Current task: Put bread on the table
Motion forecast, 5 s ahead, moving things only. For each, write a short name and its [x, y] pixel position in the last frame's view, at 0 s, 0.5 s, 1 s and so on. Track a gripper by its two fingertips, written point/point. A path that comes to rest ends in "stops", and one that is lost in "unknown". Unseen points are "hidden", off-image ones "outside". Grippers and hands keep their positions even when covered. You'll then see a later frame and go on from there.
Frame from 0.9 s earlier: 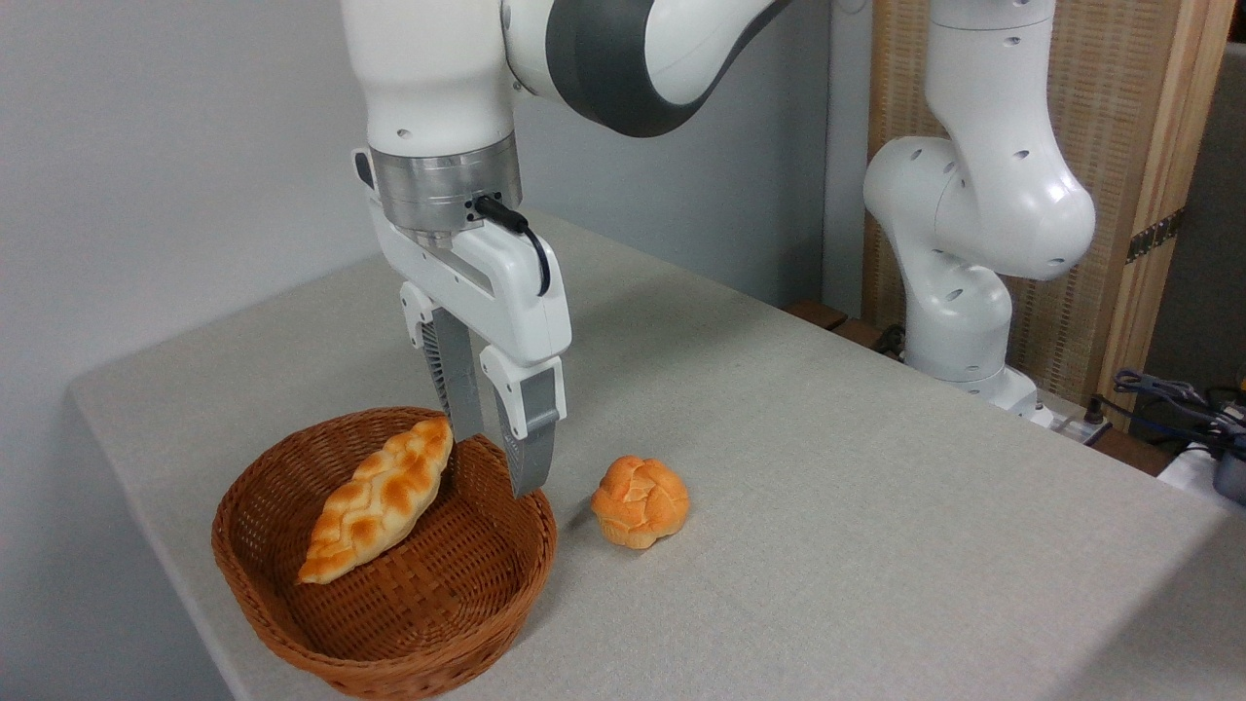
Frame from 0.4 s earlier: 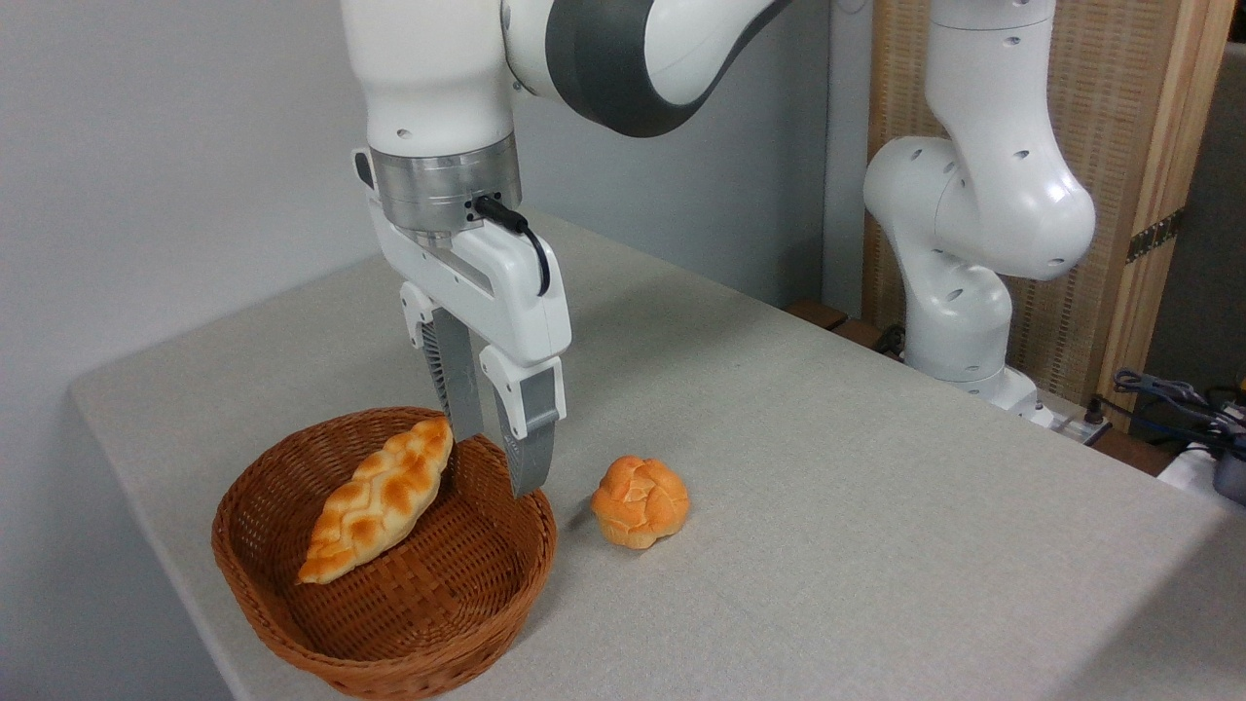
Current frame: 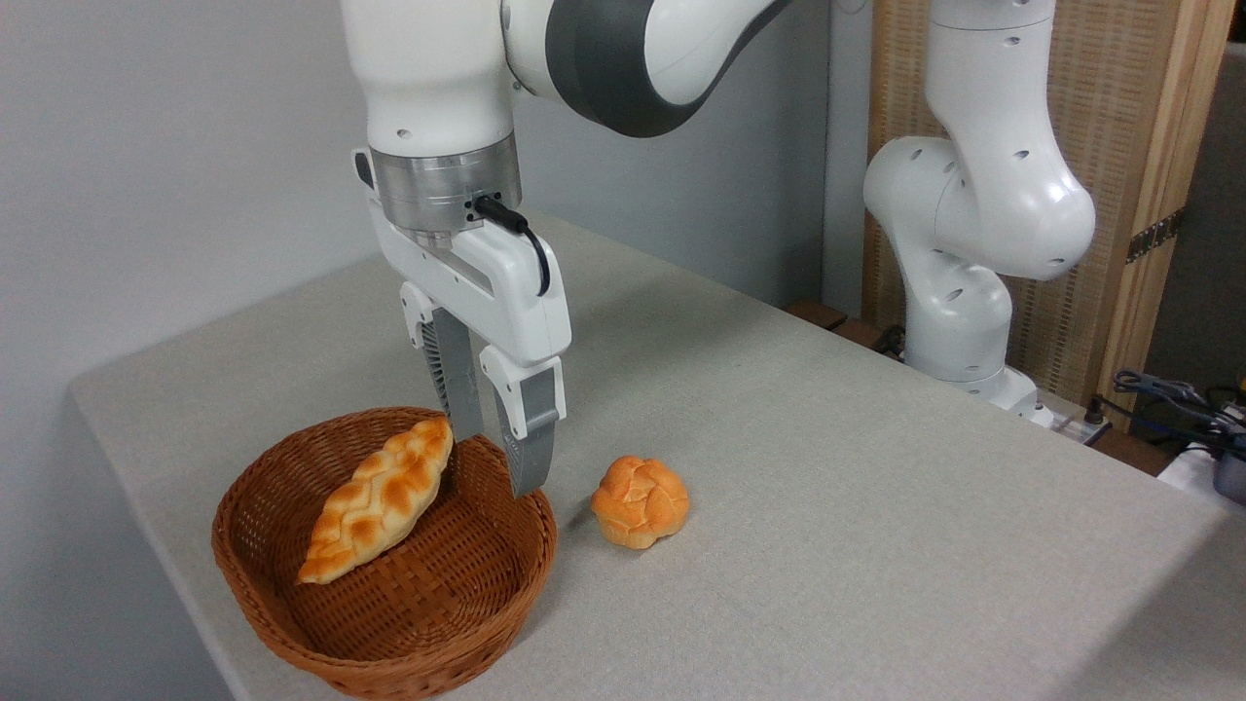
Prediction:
long braided bread loaf: [378, 500] [378, 500] [378, 500] [378, 500] [376, 502] [373, 505] [362, 499] [410, 444] [517, 383] [579, 383] [566, 393]
robot gripper: [465, 440]/[526, 495] [465, 440]/[526, 495] [418, 457]/[485, 503] [370, 474]/[444, 511] [359, 479]/[429, 514] [361, 481]/[419, 511] [357, 470]/[403, 493] [403, 411]/[450, 431] [511, 354]/[551, 369] [573, 361]/[607, 377] [559, 370]/[593, 391]

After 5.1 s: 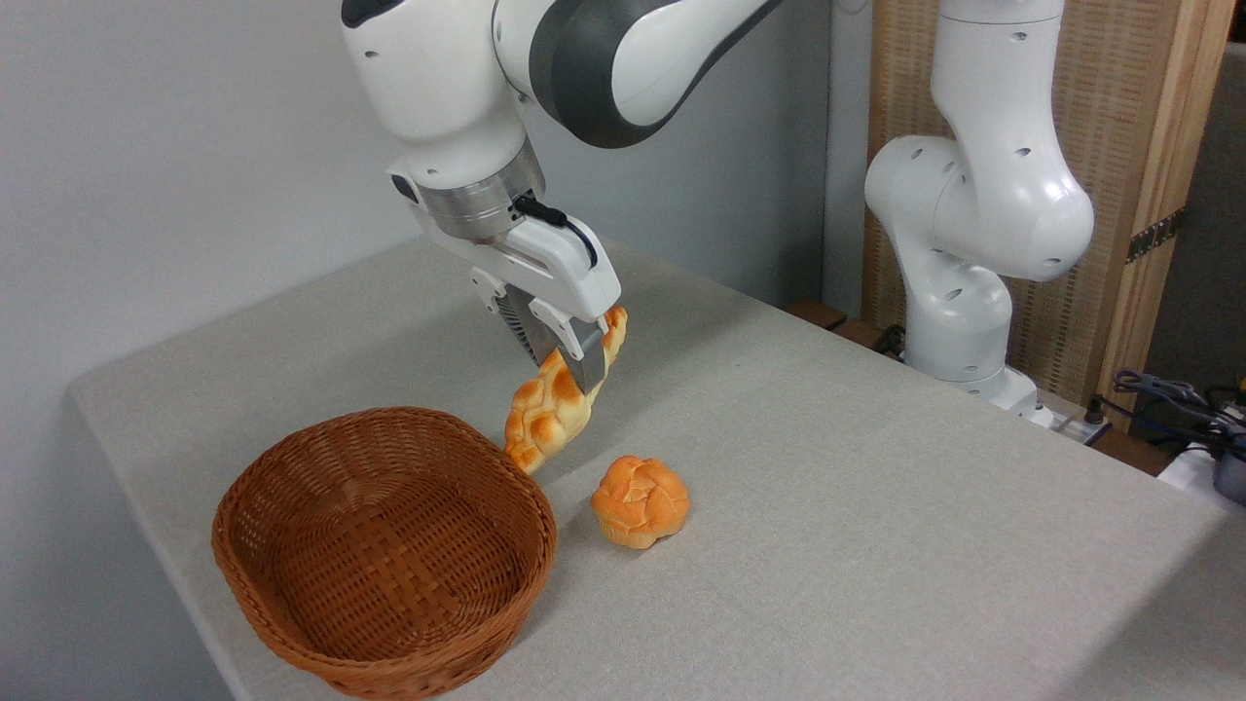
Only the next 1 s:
long braided bread loaf: [561, 395] [611, 429] [624, 445]
robot gripper: [553, 372]/[588, 393] [540, 369]/[599, 403] [472, 386]/[535, 428]

